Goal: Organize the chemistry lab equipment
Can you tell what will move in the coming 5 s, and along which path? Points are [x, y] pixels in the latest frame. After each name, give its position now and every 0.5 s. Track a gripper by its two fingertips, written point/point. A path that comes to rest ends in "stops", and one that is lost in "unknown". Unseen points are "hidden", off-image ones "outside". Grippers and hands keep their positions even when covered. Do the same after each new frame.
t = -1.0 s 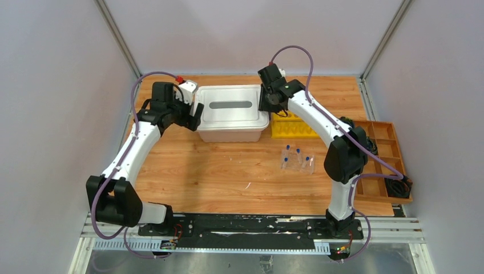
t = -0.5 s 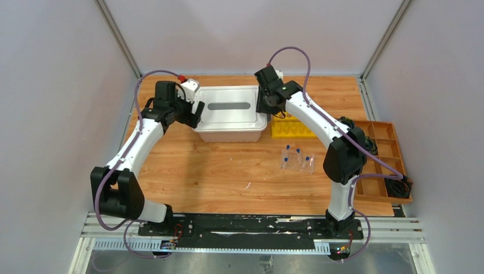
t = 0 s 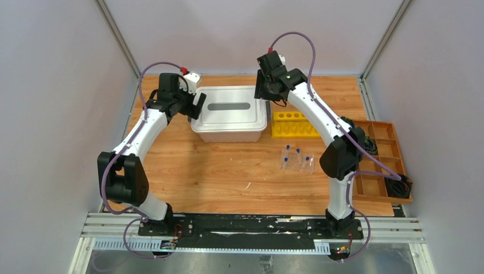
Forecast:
robot's left gripper: [181, 101]/[200, 110] [180, 96]/[200, 105] [183, 93]/[202, 102] [185, 87]/[204, 96] [177, 89]/[197, 96] [165, 105]/[182, 103] [180, 114]/[191, 108] [187, 111]/[197, 106] [192, 114]/[203, 111] [195, 112]/[205, 110] [188, 107]/[203, 108]
robot's right gripper: [258, 97]/[268, 98] [260, 96]/[268, 97] [261, 95]/[268, 96] [258, 94]/[271, 96] [262, 98]/[281, 104] [253, 106]/[267, 115] [254, 105]/[263, 111] [255, 104]/[264, 108] [255, 106]/[262, 107] [256, 106]/[263, 106] [252, 104]/[270, 103]

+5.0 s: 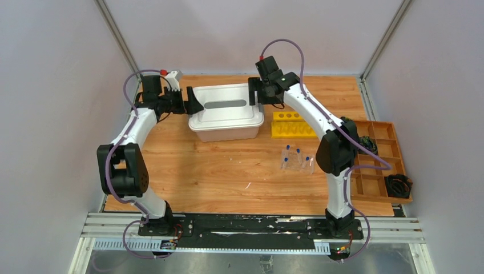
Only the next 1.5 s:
robot's left gripper: [187, 106]/[203, 107] [165, 109]/[186, 115] [170, 137]/[190, 144] [173, 137]/[192, 141]
robot's right gripper: [252, 104]/[270, 103] [275, 108]/[299, 107] [317, 144]/[341, 147] [325, 140]/[347, 145]

